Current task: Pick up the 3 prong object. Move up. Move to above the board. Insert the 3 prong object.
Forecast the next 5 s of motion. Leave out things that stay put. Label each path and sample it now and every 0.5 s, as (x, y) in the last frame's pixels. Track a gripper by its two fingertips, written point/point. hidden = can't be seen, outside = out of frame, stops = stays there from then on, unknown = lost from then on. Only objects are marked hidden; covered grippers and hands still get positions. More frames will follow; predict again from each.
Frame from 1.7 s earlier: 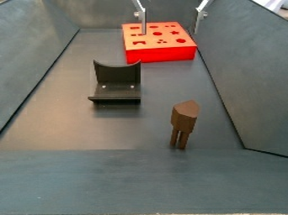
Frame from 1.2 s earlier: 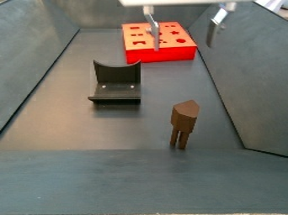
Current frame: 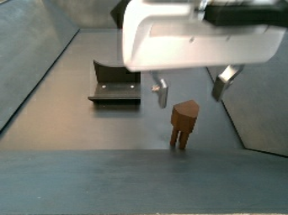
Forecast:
brown three-prong object: (184, 122) (184, 122) (183, 122) (184, 117) (186, 105) (188, 92) (193, 70) (202, 34) (190, 14) (176, 3) hidden
gripper: (166, 104)/(213, 98) (163, 121)/(206, 116) (175, 122)/(194, 119) (175, 123)/(195, 120) (174, 116)/(194, 114) (177, 97)/(200, 95) (182, 65)/(207, 65) (190, 21)/(220, 23) outside outside outside

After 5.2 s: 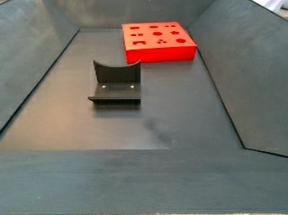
brown three-prong object: hidden hidden hidden hidden hidden hidden hidden (164, 9) (160, 17) (161, 21) (162, 23)
gripper: outside outside outside outside outside outside outside outside/(169, 0) (153, 12)/(164, 13) (156, 16)/(166, 17) (154, 17)/(163, 19)

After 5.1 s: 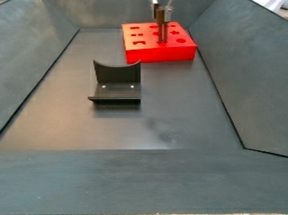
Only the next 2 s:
brown three-prong object: (162, 24) (165, 24) (163, 25) (162, 28) (162, 31)
gripper: (157, 17)/(166, 20) (160, 17)/(168, 20) (158, 18)/(166, 21) (157, 20)/(165, 23) (157, 27)/(165, 31)

